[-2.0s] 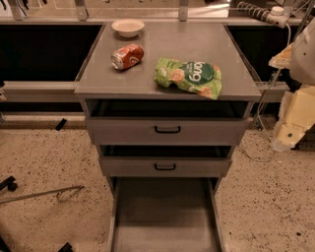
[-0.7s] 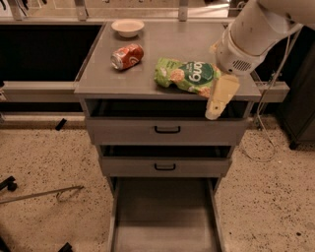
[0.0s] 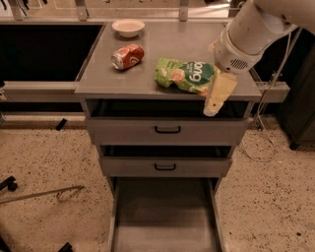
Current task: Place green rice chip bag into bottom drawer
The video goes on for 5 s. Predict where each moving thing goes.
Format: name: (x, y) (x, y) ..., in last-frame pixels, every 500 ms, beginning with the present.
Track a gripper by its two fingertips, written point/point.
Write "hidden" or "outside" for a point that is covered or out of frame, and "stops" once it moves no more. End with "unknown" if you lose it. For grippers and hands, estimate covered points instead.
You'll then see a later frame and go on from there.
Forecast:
green rice chip bag: (188, 77) (188, 77) (188, 77) (188, 77) (188, 78) (191, 77) (193, 77) (201, 75) (205, 74) (203, 82) (192, 106)
robot gripper: (209, 114)/(210, 48) (204, 102)/(205, 42) (201, 94)/(201, 41) (197, 96)/(197, 48) (193, 97)/(192, 57) (196, 92)/(196, 66) (199, 86)/(199, 75) (208, 86)/(207, 74) (211, 86)/(210, 74) (209, 95)/(209, 83) (196, 120)/(198, 108)

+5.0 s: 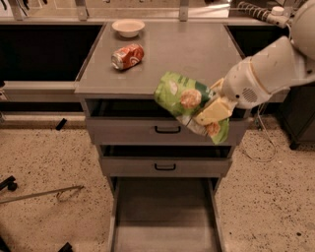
green rice chip bag: (192, 106) (168, 149) (160, 163) (157, 183) (157, 217) (154, 215) (152, 212) (153, 208) (153, 208) (155, 215) (155, 221)
robot gripper: (196, 120)/(198, 108) (174, 162)/(175, 150) (166, 176)/(168, 164) (161, 195)/(163, 185) (157, 229)/(159, 219) (154, 226)/(156, 217) (152, 221)/(154, 214) (153, 217)/(154, 210) (153, 215)/(154, 208) (153, 222)/(155, 215) (154, 228)/(155, 221)

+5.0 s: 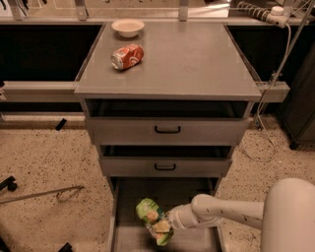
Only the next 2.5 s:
green rice chip bag: (155, 221) (155, 223) (156, 225) (155, 228) (153, 230) (150, 232)
robot gripper: (154, 228)/(155, 221) (154, 230)/(155, 223) (154, 232)/(156, 225) (154, 234)/(156, 226) (152, 237)/(156, 224) (150, 240)/(155, 222)

